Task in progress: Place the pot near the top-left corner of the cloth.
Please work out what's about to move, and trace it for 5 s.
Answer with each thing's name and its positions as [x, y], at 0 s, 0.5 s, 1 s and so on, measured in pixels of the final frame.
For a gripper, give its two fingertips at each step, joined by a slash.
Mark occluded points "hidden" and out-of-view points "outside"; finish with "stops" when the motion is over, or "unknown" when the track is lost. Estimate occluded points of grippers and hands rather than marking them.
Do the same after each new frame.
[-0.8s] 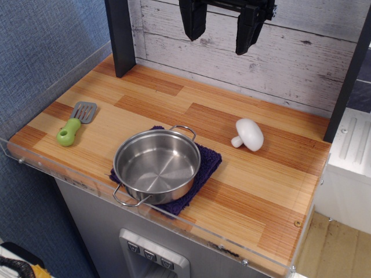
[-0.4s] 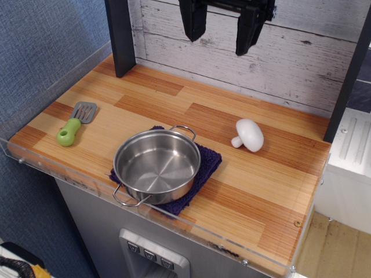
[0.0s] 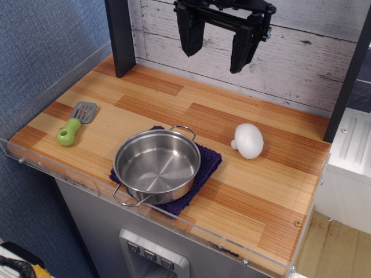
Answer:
steel pot: [157, 166] [157, 166] [157, 166] [157, 166] [158, 166] [153, 164] [154, 131] [158, 91] [161, 72] [149, 77] [145, 88]
purple cloth: [166, 170] [166, 170] [166, 170] [166, 170] [166, 170] [162, 168] [160, 167] stops
black robot gripper: [190, 56]/[234, 72] [170, 97]/[215, 117] [149, 134]/[192, 156] [135, 166]/[177, 189] [147, 189]/[180, 210] [162, 196]/[178, 206] [173, 157]/[184, 163] [183, 110]/[194, 115] [185, 87]/[194, 91] [172, 90]/[180, 93] [167, 103]/[174, 107]

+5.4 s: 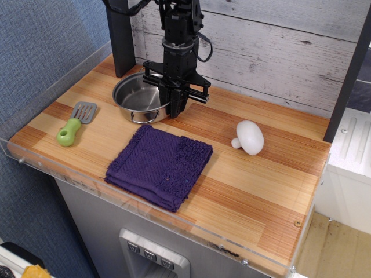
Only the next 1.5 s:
black robot gripper: [166, 114]/[174, 118] [165, 108]/[184, 116] [169, 80]/[197, 91] [172, 52]/[210, 65]

